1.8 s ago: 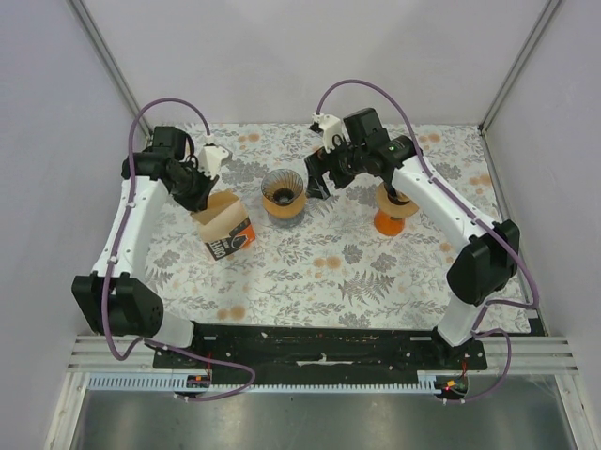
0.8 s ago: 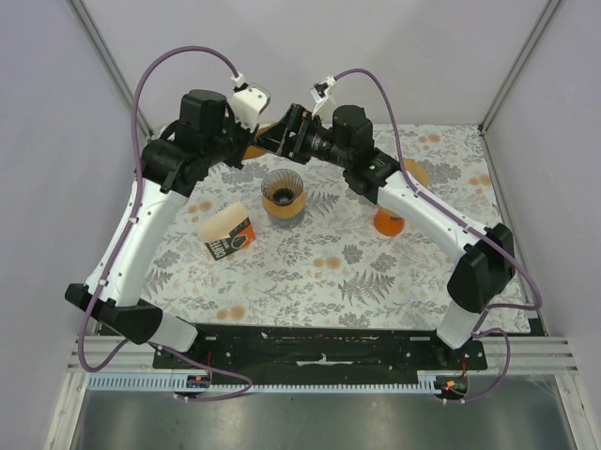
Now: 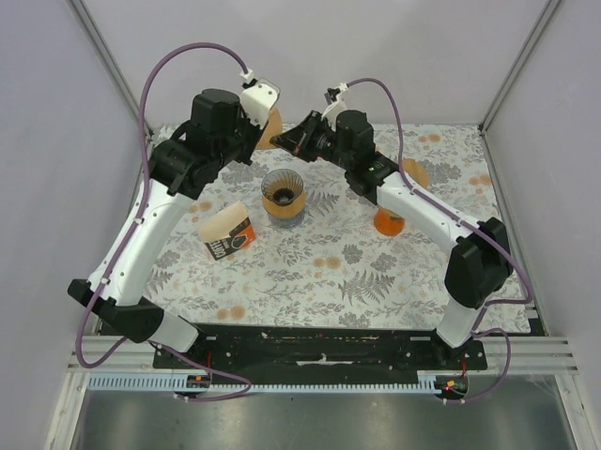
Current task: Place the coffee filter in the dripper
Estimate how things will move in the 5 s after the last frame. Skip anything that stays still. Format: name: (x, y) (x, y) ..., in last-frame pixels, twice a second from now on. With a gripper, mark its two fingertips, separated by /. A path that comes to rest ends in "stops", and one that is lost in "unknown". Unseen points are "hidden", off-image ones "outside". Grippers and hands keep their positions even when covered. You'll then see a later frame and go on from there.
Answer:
brown paper coffee filter: (268, 131) (273, 145) (269, 153) (270, 151) (275, 155) (279, 164) (284, 176) (282, 182) (279, 182) (279, 184) (278, 186)
robot's left gripper: (252, 137)/(252, 137) (250, 133)/(270, 146) (263, 142)/(263, 142) (269, 141)/(269, 141) (263, 139)/(263, 139) (262, 160)/(262, 160) (272, 174)/(272, 174) (269, 179)/(281, 186) (255, 155)/(279, 169) (229, 166)/(254, 169) (244, 181)/(261, 180)
robot's right gripper: (274, 139)/(274, 139) (279, 139)/(279, 139) (283, 139)/(283, 139) (273, 139)/(283, 138) (290, 141)/(290, 141) (288, 172)/(288, 172) (296, 176)/(299, 175) (294, 173)/(304, 170) (294, 163)/(301, 161) (275, 177)/(275, 177) (276, 196)/(276, 196)

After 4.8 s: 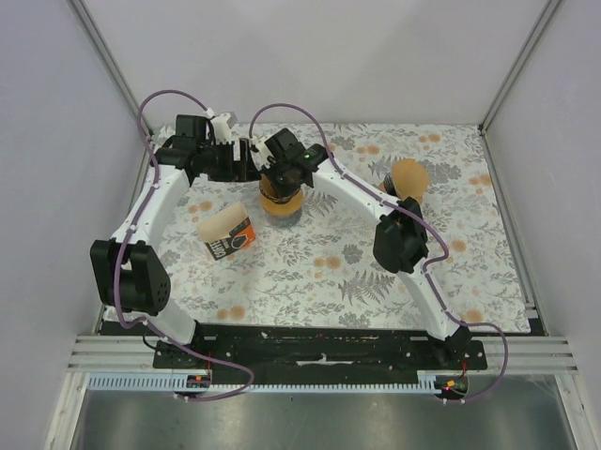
robot's left gripper: (238, 176)/(260, 177) (251, 182)/(261, 181) (257, 186)/(259, 186) (256, 188)/(259, 187) (248, 182)/(262, 181) (243, 171)/(260, 171) (254, 169)/(267, 171) (250, 183)/(263, 186) (261, 184)/(262, 184) (269, 186)/(269, 186) (270, 187)/(270, 187)
robot's right gripper: (277, 195)/(277, 195) (276, 198)/(276, 198) (275, 197)/(275, 197) (275, 157)/(275, 157) (287, 165)/(287, 165) (299, 154)/(305, 149) (272, 174)/(272, 174) (275, 197)/(275, 197) (275, 194)/(275, 194) (278, 172)/(288, 162) (280, 182)/(294, 170)

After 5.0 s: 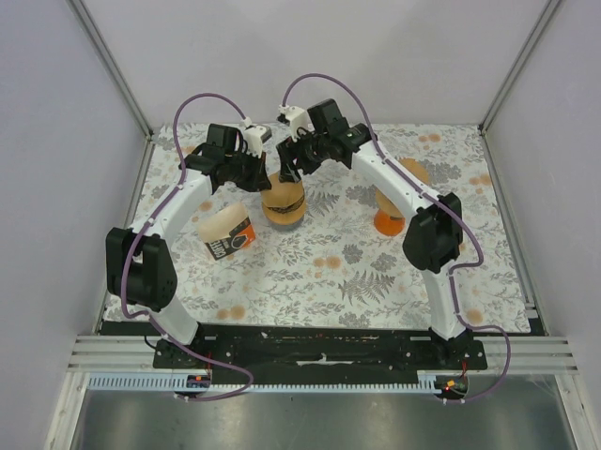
glass dripper with grey base: (284, 203) (284, 205) (285, 205) (286, 203) (286, 202) (286, 202) (290, 206) (291, 209) stops
robot's left gripper: (270, 187)/(270, 187) (269, 187)/(269, 187) (272, 188)/(272, 188) (273, 187)/(273, 187) (273, 187)/(273, 187) (274, 187)/(274, 187) (274, 191)/(276, 192) (274, 195)/(276, 196) stops
robot's right gripper: (280, 180)/(295, 167) (286, 184)/(286, 184) (286, 192)/(288, 190) (283, 194)/(293, 183) (288, 184)/(300, 159) (290, 224)/(281, 195) (294, 216)/(291, 208) (294, 217)/(290, 209) (284, 223)/(279, 212) (284, 222)/(277, 207) (286, 229)/(278, 196)

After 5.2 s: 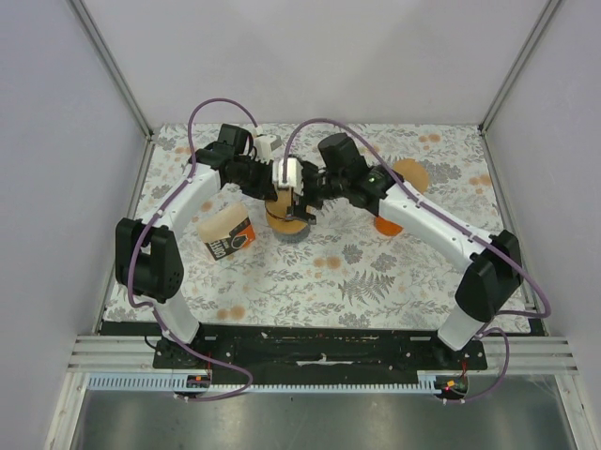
brown paper coffee filter: (408, 179) (408, 179) (408, 179) (408, 179) (408, 179) (408, 179) (408, 179) (408, 179) (408, 179) (402, 179) (394, 179)
robot's left gripper: (275, 198)/(277, 198) (275, 198)/(277, 198) (275, 198)/(277, 198) (276, 199)/(278, 199) (271, 196)/(282, 201) (268, 190)/(284, 198) (263, 185)/(283, 195) (259, 184)/(279, 193) (257, 183)/(277, 193) (256, 183)/(276, 192) (255, 162)/(276, 172)
robot's right gripper: (286, 216)/(287, 183) (297, 195)/(315, 183) (295, 195)/(301, 192) (295, 195)/(298, 192) (293, 199)/(306, 187) (302, 171)/(318, 154) (380, 130)/(381, 130) (418, 150)/(418, 150) (413, 161)/(413, 161) (386, 194)/(386, 194) (384, 194)/(384, 194)

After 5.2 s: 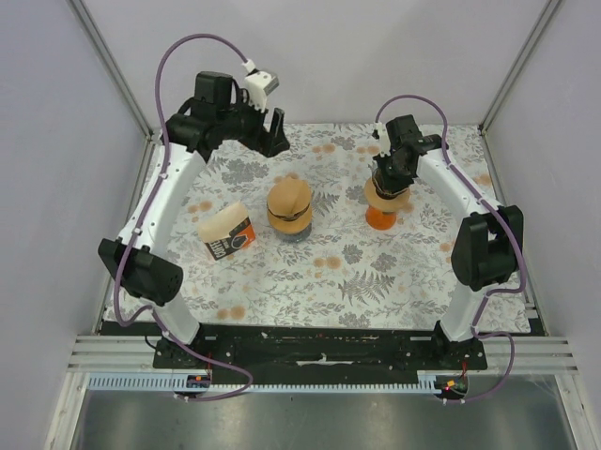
robot's left gripper: (269, 133)/(291, 147) (345, 180)/(363, 186) (359, 171)/(376, 174) (369, 179)/(374, 179) (370, 179)/(373, 179) (371, 180)/(374, 180) (370, 180)/(373, 180) (370, 179)/(373, 180) (366, 173)/(380, 177) (359, 167)/(378, 173) (289, 123)/(312, 128)
robot's right gripper: (384, 194)/(384, 194) (382, 194)/(382, 194) (382, 193)/(382, 193) (381, 193)/(381, 193) (383, 177)/(389, 175) (374, 190)/(386, 175) (378, 196)/(380, 188) (380, 196)/(381, 193) (379, 204)/(383, 186) (374, 207)/(381, 173) (409, 154)/(439, 137)

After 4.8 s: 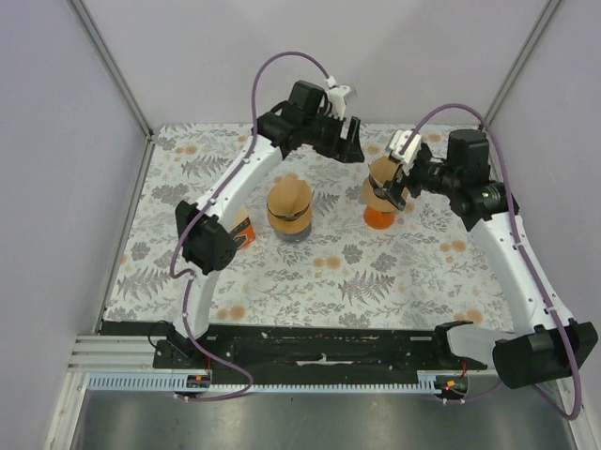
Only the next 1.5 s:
robot's left gripper: (342, 150)/(362, 158) (207, 132)/(233, 131) (158, 189)/(185, 182) (163, 204)/(189, 198)
robot's right gripper: (375, 189)/(391, 157) (447, 155)/(479, 159) (463, 176)/(491, 193) (462, 179)/(489, 196)

